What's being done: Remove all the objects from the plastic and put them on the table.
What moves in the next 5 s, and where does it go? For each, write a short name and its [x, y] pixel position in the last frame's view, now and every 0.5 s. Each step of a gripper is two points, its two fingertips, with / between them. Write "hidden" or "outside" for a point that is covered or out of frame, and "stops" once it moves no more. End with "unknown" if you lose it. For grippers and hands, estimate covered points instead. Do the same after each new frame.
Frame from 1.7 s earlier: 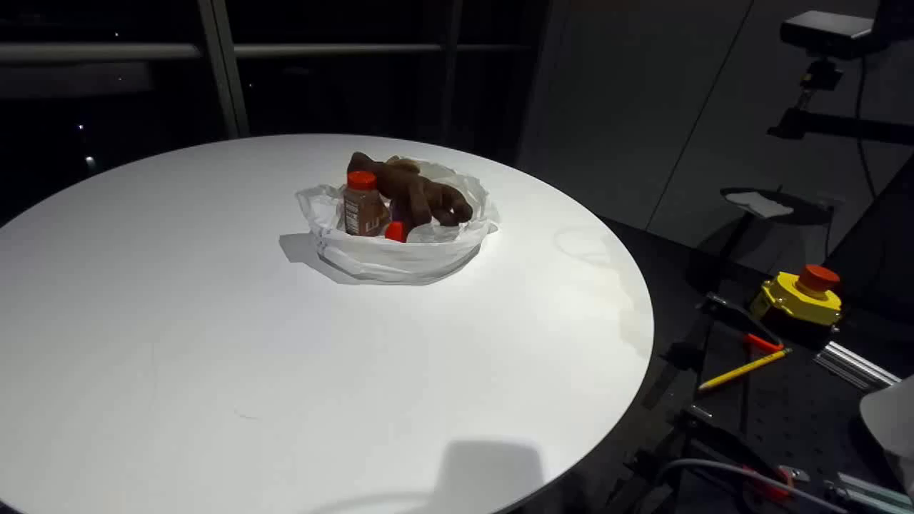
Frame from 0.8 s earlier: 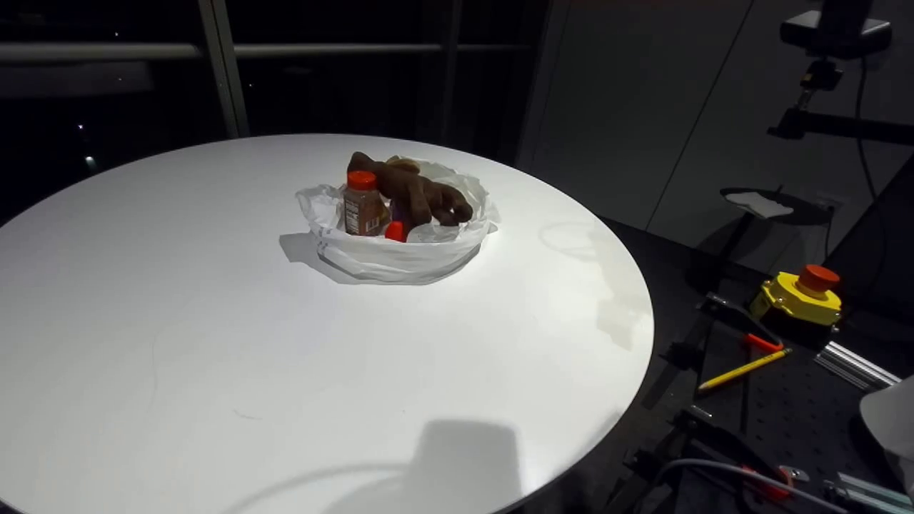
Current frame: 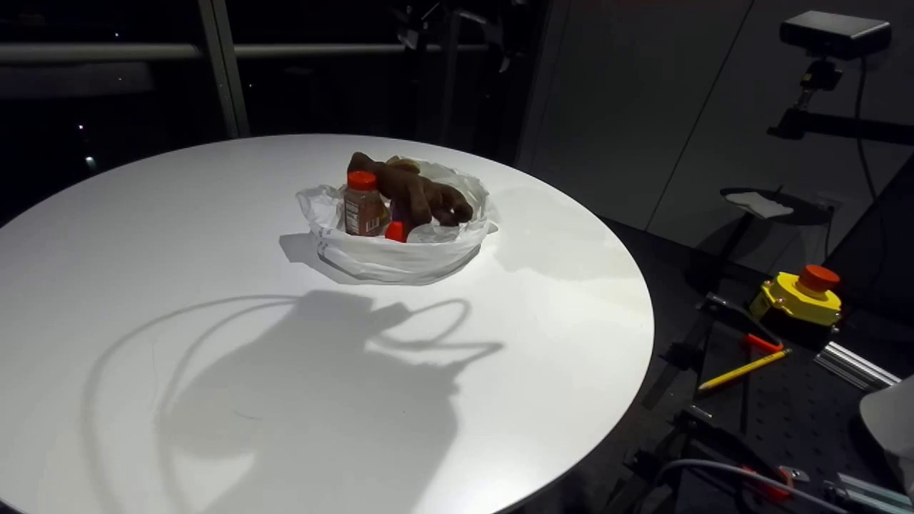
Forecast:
brown plush moose: [411, 191] [411, 191] [411, 191] [411, 191] [413, 192] [412, 190] [411, 148] [383, 167] [348, 243] [314, 324] [311, 324]
gripper: [481, 91]/[414, 78] [453, 133]/[396, 135] [437, 166]/[385, 173] [439, 166]/[391, 174] [438, 187]/[411, 195] [416, 186]/[415, 186] [418, 136]/[418, 136] [401, 135]/[401, 135] [335, 283]/[334, 283] [329, 262]/[282, 274] [383, 161]/[306, 166]

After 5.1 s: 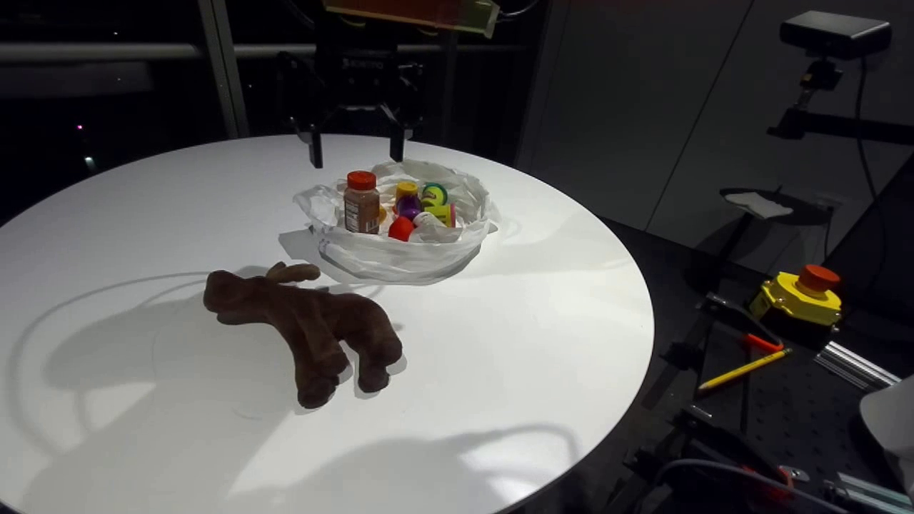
spice jar with red lid: [363, 204] [363, 204] [363, 204] [363, 204] [363, 204] [363, 204] [363, 204] [363, 204] [365, 203] [380, 212] [403, 237]
gripper: [392, 158]/[319, 164] [414, 132]/[359, 147] [403, 137]/[351, 150] [399, 151]/[349, 161] [400, 152]/[349, 163] [391, 162]/[342, 174] [382, 164]/[334, 176] [378, 182]/[342, 193] [375, 187]/[354, 194] [388, 177]/[363, 183] [414, 215]/[387, 223]

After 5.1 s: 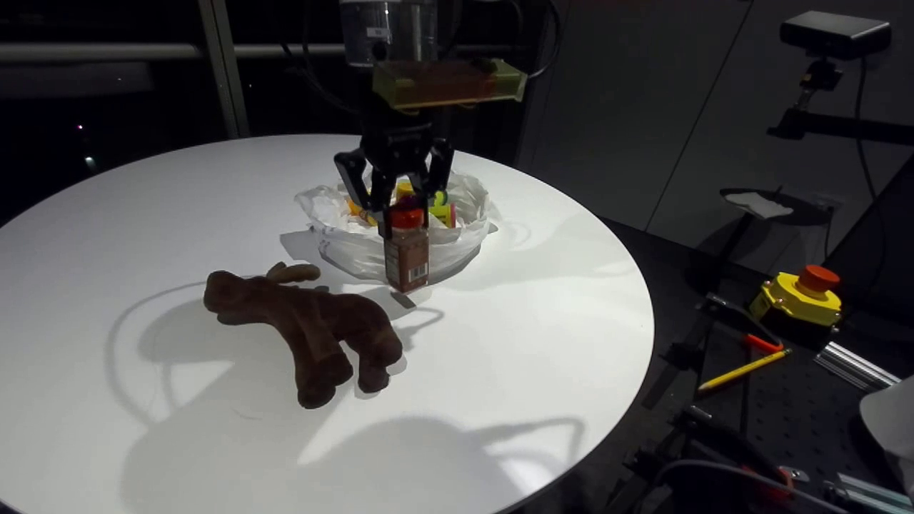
spice jar with red lid: [407, 250] [402, 297] stops
gripper: [418, 226]/[390, 235] [414, 271]/[383, 283] [435, 267]/[376, 290] [429, 188]/[363, 201] [407, 132]/[349, 142] [391, 196]/[350, 220] [379, 181]/[342, 205] [383, 198]/[351, 224] [386, 205]/[369, 216] [391, 203]/[364, 216] [393, 198]/[356, 212]

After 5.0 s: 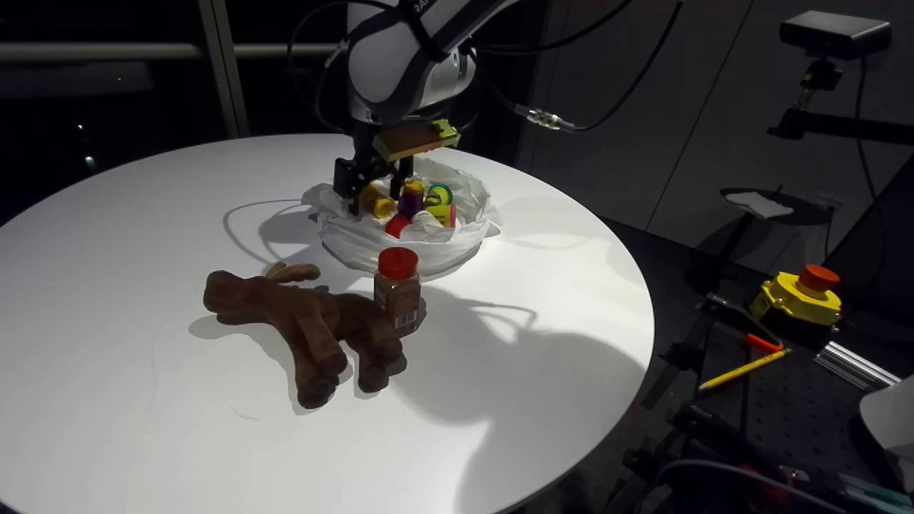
yellow dough tub: [377, 203] [376, 201] [376, 201] [376, 201] [376, 201] [376, 201] [374, 202] [374, 198] [377, 195] [411, 196] [473, 201]
gripper: [393, 198]/[356, 212] [395, 185]/[355, 196] [393, 194]/[361, 203] [398, 191]/[374, 197] [399, 183]/[359, 192] [398, 191]/[360, 201] [384, 207]/[369, 211] [382, 202]/[367, 207] [390, 201]/[373, 204] [406, 198]/[386, 200] [499, 203]/[476, 209]

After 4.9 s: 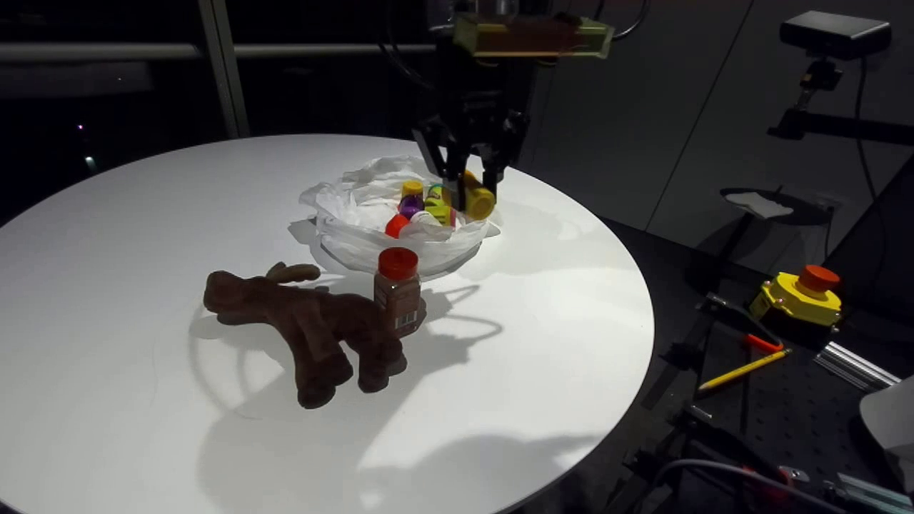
yellow dough tub: [471, 196] [482, 237] [451, 287] [437, 302] stops
gripper: [487, 203]/[464, 208] [499, 245]/[476, 251] [465, 294]/[443, 301] [479, 276]/[426, 290] [486, 267]/[427, 282] [488, 250]/[429, 262] [487, 155]/[426, 162] [444, 147]/[386, 153] [444, 175]/[393, 180] [430, 192]/[381, 190] [431, 178]/[385, 173]

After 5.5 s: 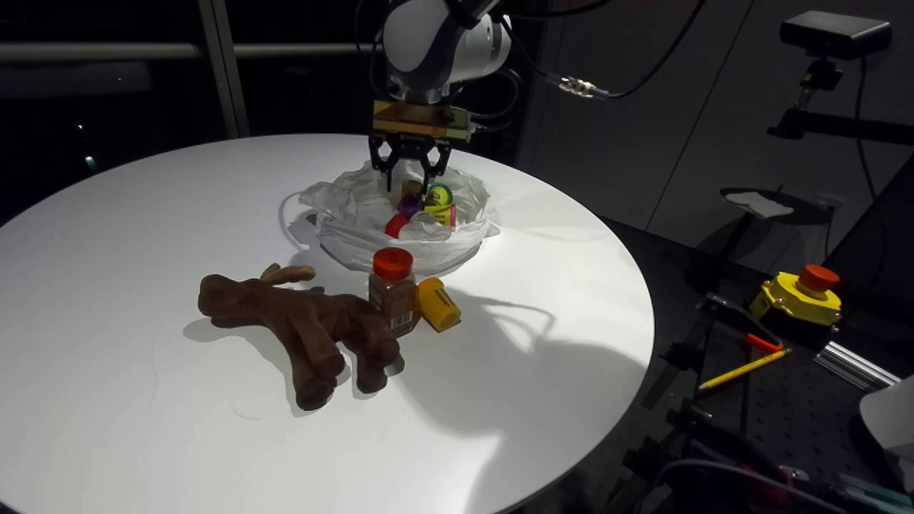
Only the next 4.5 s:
yellow dough tub with orange lid: [411, 197] [409, 196] [418, 155] [454, 182] [490, 271] [494, 288] stops
gripper: [424, 191]/[391, 189] [418, 192]/[401, 191] [427, 151]/[409, 148] [463, 164]/[443, 163] [500, 258]/[480, 262] [508, 274]/[483, 281] [512, 181]/[456, 175] [473, 129]/[413, 112] [446, 174]/[392, 166] [425, 204]/[376, 195]

